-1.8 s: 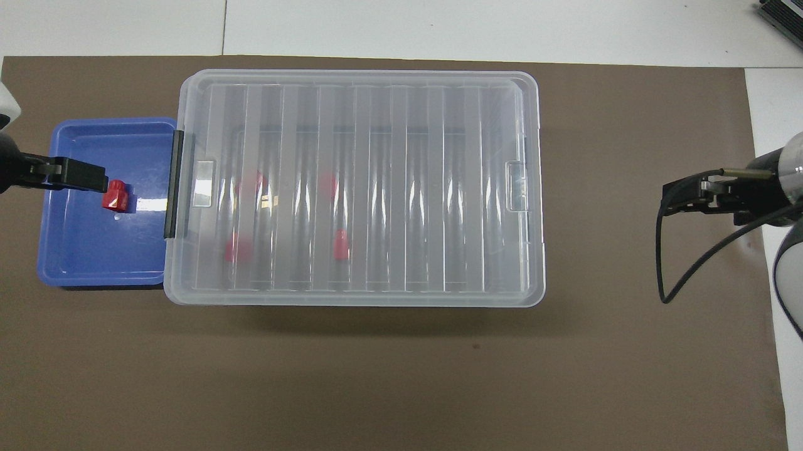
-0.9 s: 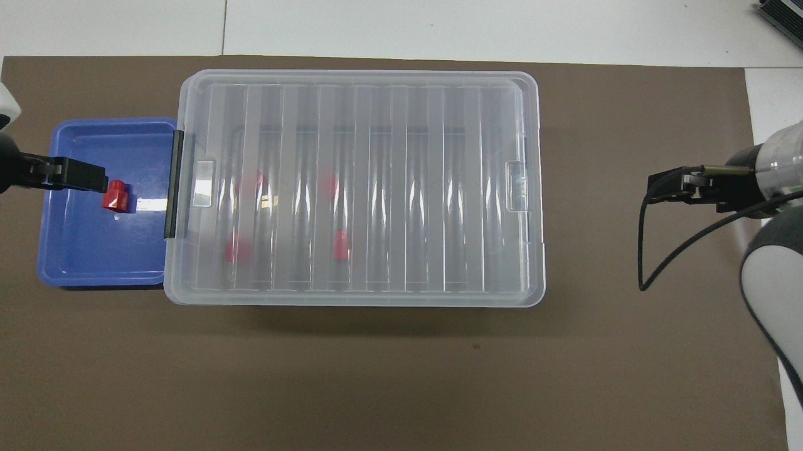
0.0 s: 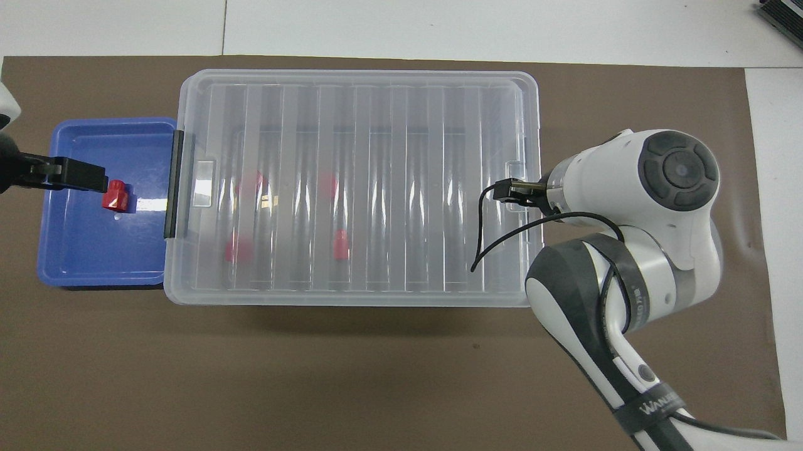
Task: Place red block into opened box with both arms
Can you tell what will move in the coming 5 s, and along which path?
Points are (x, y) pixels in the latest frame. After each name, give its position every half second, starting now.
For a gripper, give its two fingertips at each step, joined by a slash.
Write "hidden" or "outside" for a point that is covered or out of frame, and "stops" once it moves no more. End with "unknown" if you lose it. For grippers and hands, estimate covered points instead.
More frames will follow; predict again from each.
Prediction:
clear ribbed plastic lid: (358, 187) (358, 187) (383, 187) (463, 189) (489, 190) (498, 190) stops
small red block: (115, 197) (115, 197) (115, 197) (115, 197) (115, 197) (115, 197) (115, 197) (116, 197) (118, 197) (102, 196) (146, 188)
robot's left gripper: (97, 182)/(26, 178) (97, 182)/(26, 178) (97, 182)/(26, 179) (98, 183)/(27, 179) (97, 188)/(27, 185) (99, 178)/(39, 178) (129, 187)/(81, 190) (129, 196)/(86, 198) (123, 197)/(107, 197) (98, 196)/(80, 196) (132, 180)/(109, 186)
robot's right gripper: (558, 204)/(508, 195) (571, 205)/(521, 196) (610, 198)/(560, 196) (680, 192)/(630, 199) (707, 191)/(658, 202) (711, 193)/(662, 205) (720, 189)/(659, 187) (726, 198)/(659, 188) (740, 202)/(672, 190) stops

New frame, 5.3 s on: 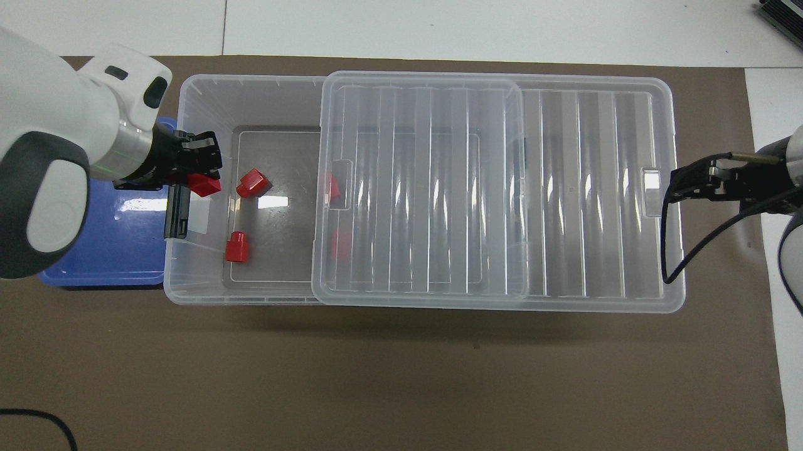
clear ribbed plastic lid: (498, 190) (498, 190) (498, 190) (498, 190) (498, 190) (498, 190) (498, 190) (498, 190) (491, 190) (431, 188) (393, 188)
small red block: (203, 180) (248, 192) (285, 214) (298, 225) (291, 222) (284, 219) stops
robot's left gripper: (209, 171)/(188, 178) (270, 189)/(253, 195) (291, 213)/(275, 218) (302, 221)/(287, 224) (292, 218)/(276, 220) (294, 216)/(266, 220) (271, 196)/(218, 203) (134, 186)/(68, 181) (85, 195)/(17, 184) stops
robot's right gripper: (741, 207)/(673, 195) (740, 209)/(671, 197) (738, 212)/(670, 200) (738, 214)/(670, 202) (734, 208)/(673, 196) (705, 199)/(697, 198) (706, 206)/(706, 206) (690, 204)/(689, 204) (671, 203)/(670, 203) (617, 205)/(617, 205) (570, 216)/(569, 216)

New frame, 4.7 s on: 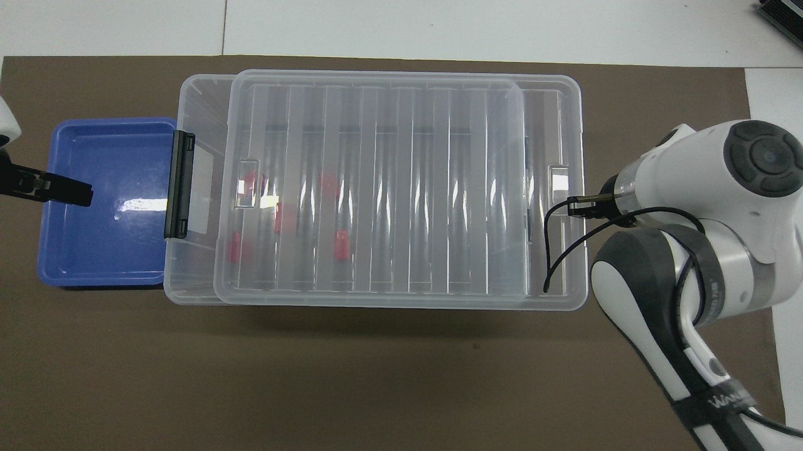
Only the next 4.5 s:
clear ribbed plastic lid: (404, 188) (383, 188) (361, 187) stops
robot's right gripper: (591, 211)/(591, 211) (556, 218)/(555, 218) (544, 213)/(543, 213) (543, 213)/(543, 213) (570, 203)/(568, 203) (688, 204)/(640, 199) (746, 185)/(678, 176) (752, 208)/(682, 201) (750, 213)/(680, 208) (750, 213)/(680, 208)

